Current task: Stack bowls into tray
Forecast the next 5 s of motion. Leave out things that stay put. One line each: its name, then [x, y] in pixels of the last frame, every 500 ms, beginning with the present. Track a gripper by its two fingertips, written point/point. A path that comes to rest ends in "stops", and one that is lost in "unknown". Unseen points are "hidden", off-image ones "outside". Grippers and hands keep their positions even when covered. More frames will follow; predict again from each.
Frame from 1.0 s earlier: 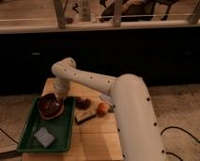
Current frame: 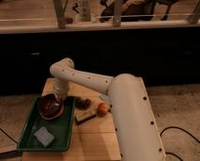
dark red bowl: [51, 107] [54, 108] [57, 106] stops
green tray: [48, 124] [48, 124] [51, 122] stops
gray sponge: [44, 137] [44, 136] [47, 133] stops
robot's right gripper: [66, 100]/[54, 105] [69, 99]/[52, 105] [70, 97]/[51, 104] [71, 97]/[52, 103] stops

